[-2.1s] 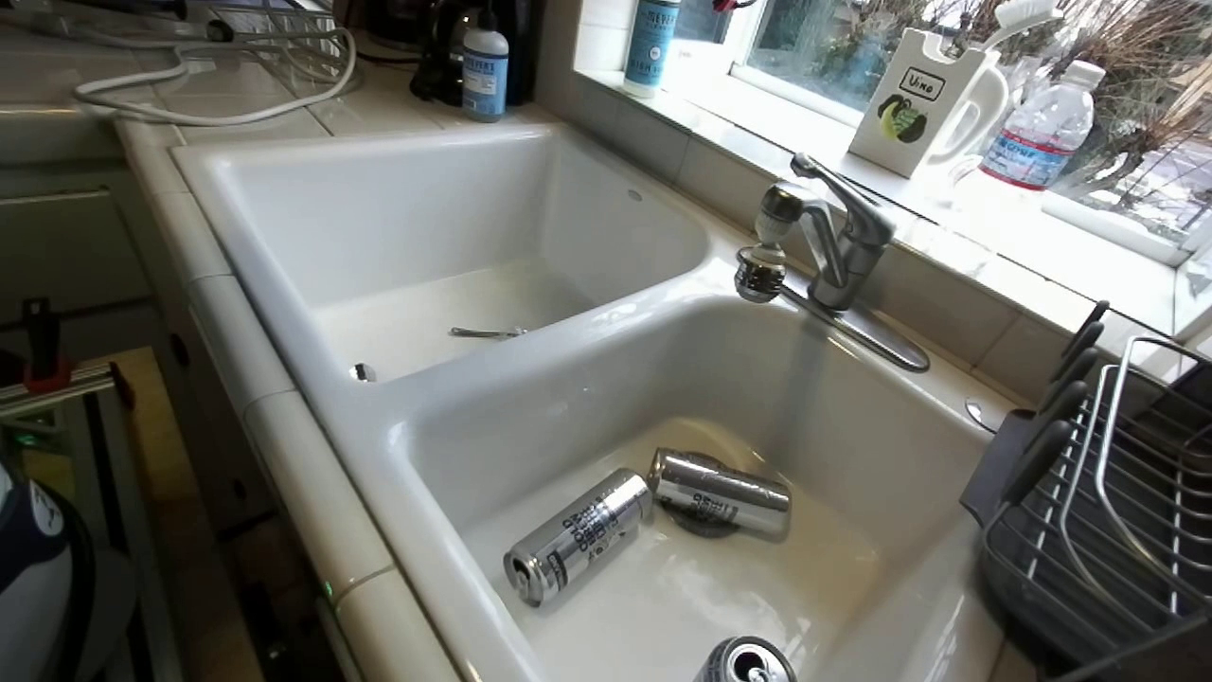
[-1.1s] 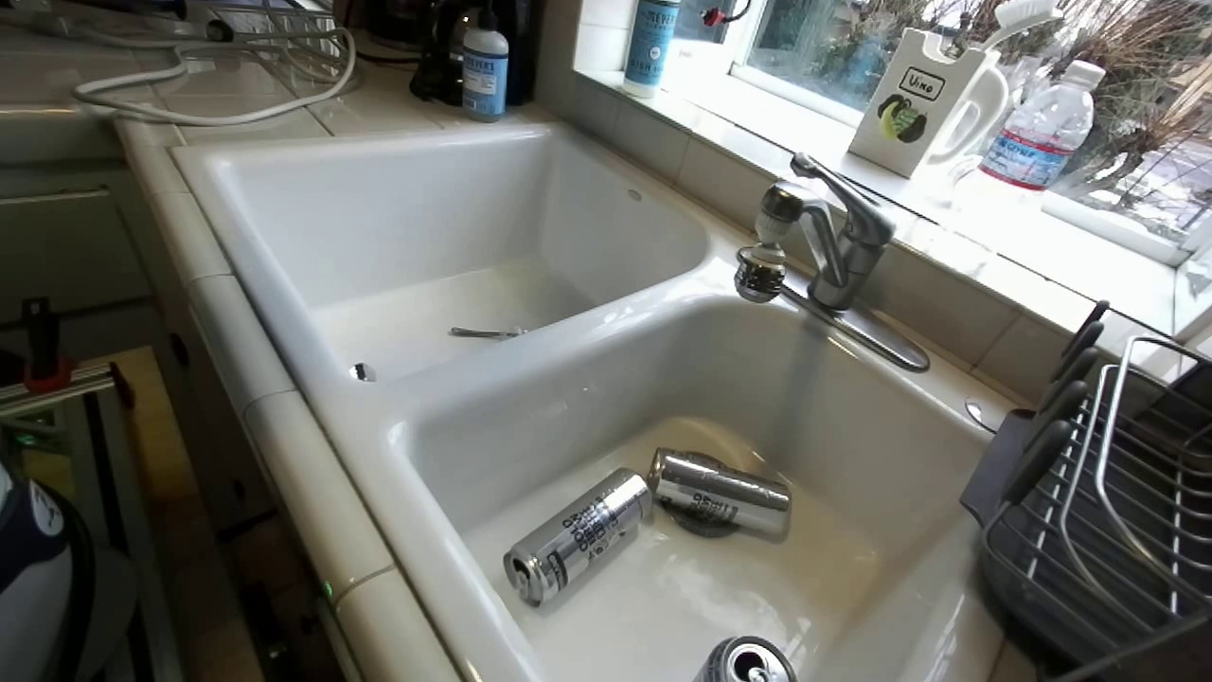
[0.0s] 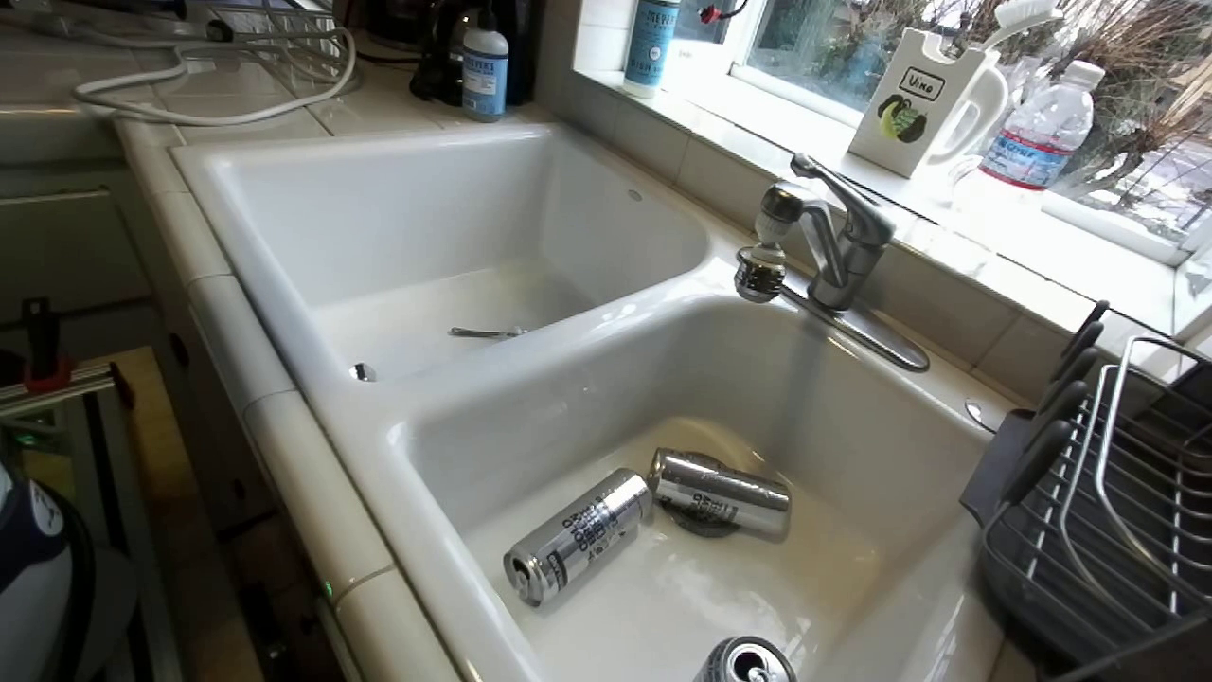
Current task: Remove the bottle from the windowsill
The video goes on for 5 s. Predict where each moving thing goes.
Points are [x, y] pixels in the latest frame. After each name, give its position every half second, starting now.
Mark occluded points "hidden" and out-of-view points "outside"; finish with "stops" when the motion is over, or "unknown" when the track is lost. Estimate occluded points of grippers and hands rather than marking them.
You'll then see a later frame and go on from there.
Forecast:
blue dish soap bottle: [651, 30] [651, 30] [651, 30] [653, 30] [655, 30] [651, 23] [618, 9] [555, 17] [505, 41] [490, 56] [464, 31]

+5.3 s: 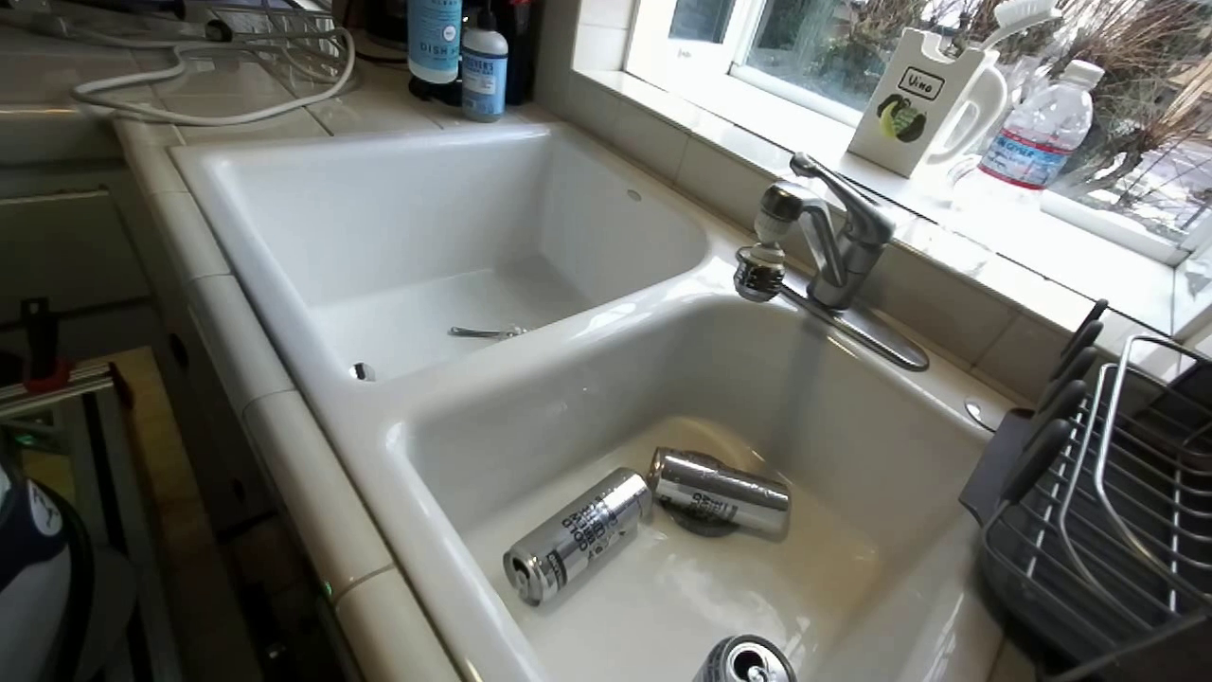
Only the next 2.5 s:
blue dish soap bottle: [434, 17] [448, 33] [442, 34] [416, 34] [410, 45] [409, 53]

